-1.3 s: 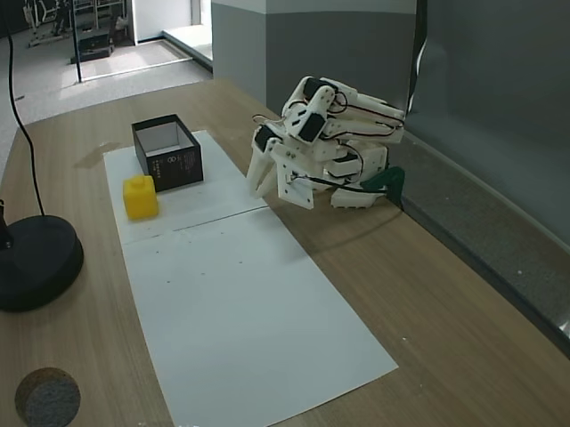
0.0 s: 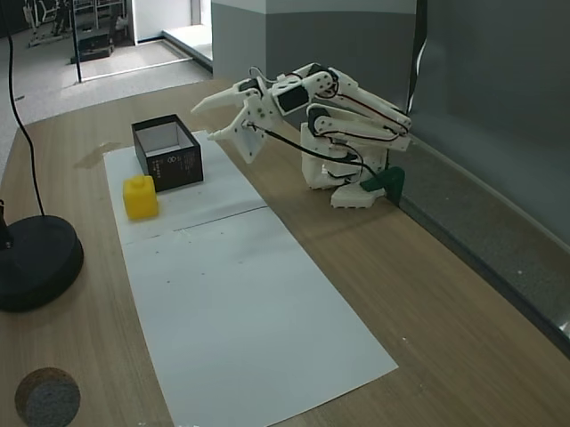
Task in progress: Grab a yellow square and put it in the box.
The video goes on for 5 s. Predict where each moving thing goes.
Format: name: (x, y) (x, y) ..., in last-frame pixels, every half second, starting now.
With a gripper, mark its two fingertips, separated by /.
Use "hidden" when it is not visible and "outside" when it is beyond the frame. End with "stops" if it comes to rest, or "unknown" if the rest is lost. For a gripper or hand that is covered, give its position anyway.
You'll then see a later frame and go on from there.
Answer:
yellow block: (140, 197) (140, 197) (140, 197) (140, 197) (140, 197) (152, 196) (153, 160) (154, 125) (160, 113) (164, 135) (166, 148)
gripper: (205, 137)/(193, 116) (214, 138)/(188, 108) (192, 150)/(138, 144) (166, 171)/(114, 173) (163, 187)/(115, 192) (161, 196)/(142, 198) (128, 124)/(109, 119) (154, 98)/(138, 92) (168, 119)/(153, 115) (171, 129)/(137, 122) (140, 84)/(140, 84)

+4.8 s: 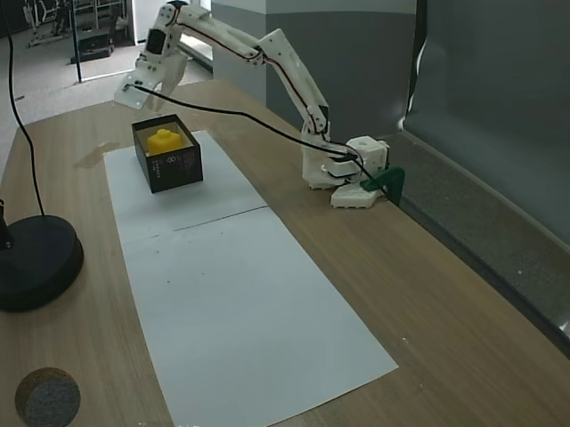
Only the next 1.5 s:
gripper: (152, 111)/(151, 110) (191, 77)/(191, 77) (227, 106)/(227, 106) (214, 149)/(214, 148)

